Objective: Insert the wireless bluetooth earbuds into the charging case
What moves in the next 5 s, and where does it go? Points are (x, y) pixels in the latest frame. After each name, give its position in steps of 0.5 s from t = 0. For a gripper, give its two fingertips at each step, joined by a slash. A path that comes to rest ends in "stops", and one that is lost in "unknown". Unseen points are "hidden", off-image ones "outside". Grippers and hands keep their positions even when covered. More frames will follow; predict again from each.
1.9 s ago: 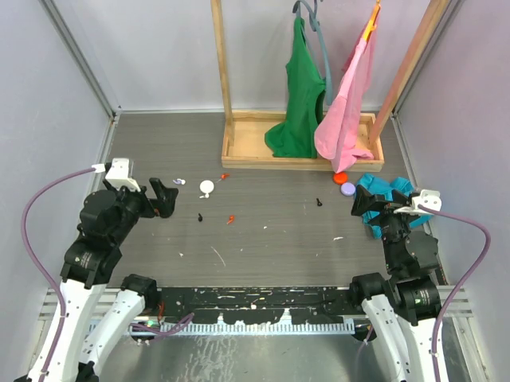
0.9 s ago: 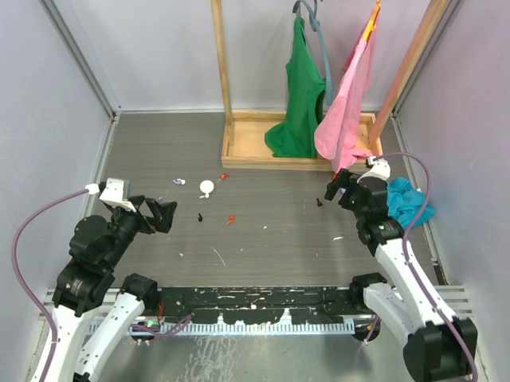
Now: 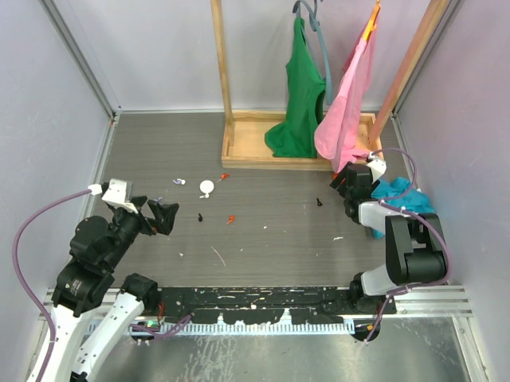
purple charging case: hidden hidden (345, 193) (319, 211) (293, 230) hidden hidden hidden hidden hidden (249, 226)
robot's left gripper: (148, 196)/(178, 203) (149, 197)/(179, 203) (149, 197)/(179, 204) (152, 197)/(181, 205) (180, 208)/(202, 209) (199, 220)/(217, 216) (202, 223)/(220, 218) (205, 226)/(224, 222) (211, 226)/(229, 222) (221, 224)/(234, 220) (230, 221)/(239, 217)
robot's right gripper: (339, 180)/(356, 191) (344, 185)/(357, 195) (343, 187)/(354, 195) (321, 202)/(335, 208) (286, 227)/(301, 228) (268, 235)/(287, 235) (261, 244)/(280, 238) (263, 239)/(279, 229) (263, 236)/(275, 228) (260, 237)/(271, 227) (245, 232)/(255, 220)

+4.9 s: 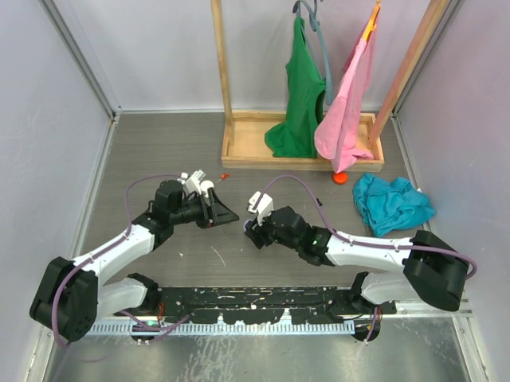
purple charging case: (249, 227) (246, 223) (244, 218) (239, 210) (237, 208) (240, 214) stops
robot's left gripper: (230, 221)/(238, 217) (236, 223)/(242, 219) (241, 222)/(243, 221) (235, 209)/(238, 210) (232, 206)/(235, 210) (237, 213)/(238, 218) (239, 214)/(239, 221) (240, 216)/(241, 222) (241, 211)/(242, 226) (238, 201)/(242, 222) (235, 197)/(242, 218)
robot's right gripper: (247, 232)/(256, 220) (241, 230)/(250, 218) (240, 228)/(249, 216) (242, 227)/(255, 205) (250, 223)/(259, 200) (246, 226)/(249, 201) (242, 229)/(243, 210) (240, 226)/(240, 214) stops

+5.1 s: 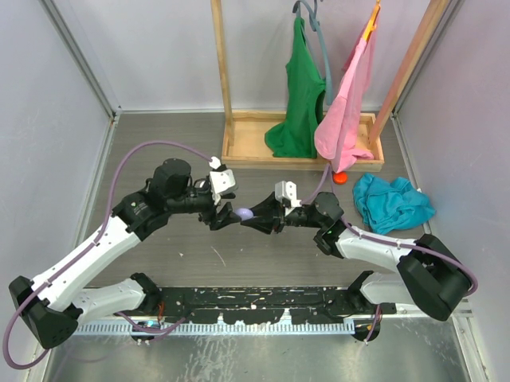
purple charging case: (244, 214) (243, 216) (249, 214) (255, 211) stops
robot's left gripper: (235, 196)/(241, 217) (230, 188)/(239, 208) (222, 178)/(237, 196) (178, 173)/(201, 175) (153, 193)/(173, 184) (154, 194)/(172, 183) (161, 196)/(176, 186) (161, 204)/(177, 194) (150, 198)/(164, 190) (152, 202)/(161, 197) (153, 202)/(160, 199)
robot's right gripper: (241, 222)/(241, 214) (241, 226)/(241, 218) (247, 224)/(249, 217) (255, 215)/(259, 209) (256, 214)/(260, 208) (256, 216)/(259, 210) stops

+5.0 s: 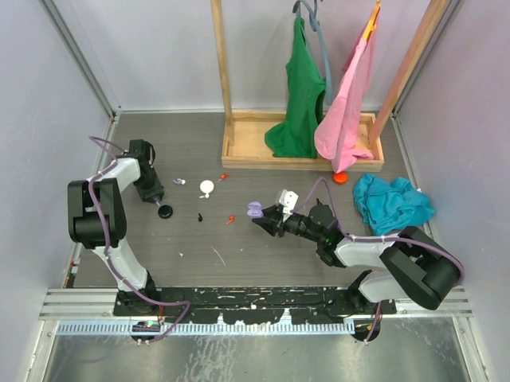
purple charging case: (255, 210) (254, 210) (251, 209) (245, 201) (245, 197) stops
robot's left gripper: (153, 202)/(160, 199) (156, 201)/(160, 200) (174, 184)/(178, 183) (209, 180)/(212, 181) (229, 188)/(232, 190) (242, 191)/(245, 194) (244, 189)/(247, 191) (245, 188)/(248, 191) (245, 189)/(249, 192) (244, 191)/(247, 194) (239, 188)/(252, 199)
robot's right gripper: (253, 219)/(256, 213) (252, 219)/(255, 213) (248, 218)/(251, 212) (243, 210)/(245, 203) (241, 205)/(244, 199) (241, 202)/(244, 196) stops

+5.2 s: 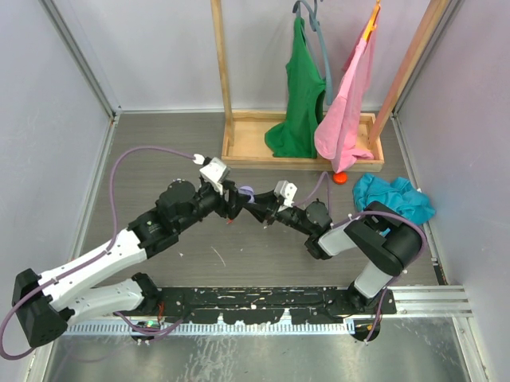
purple charging case: (246, 194) (251, 200) (256, 202) (260, 204) stops
purple earbud: hidden (249, 202) (255, 204) (258, 206) stops
robot's left gripper: (235, 184)/(250, 196) (203, 169)/(224, 174) (173, 174)/(191, 172) (174, 172)/(191, 167) (175, 176)/(191, 171) (175, 180)/(191, 175) (178, 183)/(190, 179) (182, 185)/(187, 183) (184, 188)/(190, 187) (183, 197)/(189, 195) (183, 197)/(188, 196)
robot's right gripper: (242, 202)/(245, 196) (247, 207)/(250, 201) (254, 210)/(258, 204) (256, 211)/(259, 205) stops

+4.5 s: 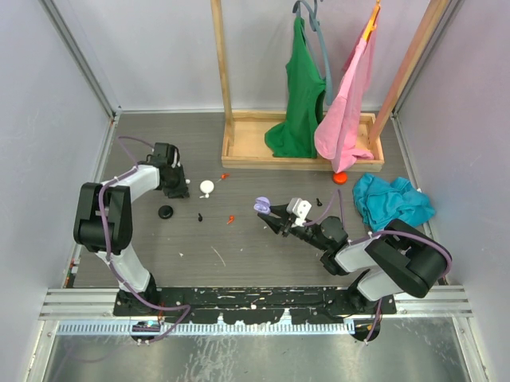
purple earbud: hidden hidden hidden hidden hidden (190, 203) (189, 203) (189, 203) (190, 203) (204, 197) (217, 192)
robot's left gripper: (183, 197)/(189, 195) (183, 197)/(188, 196) (185, 196)/(187, 195) (189, 203)/(191, 202) (184, 210)/(191, 209) (185, 196)/(192, 195) (187, 198)/(193, 197) (187, 201)/(192, 200) (188, 201)/(192, 200) (192, 194)/(195, 193) (217, 184)/(220, 184)

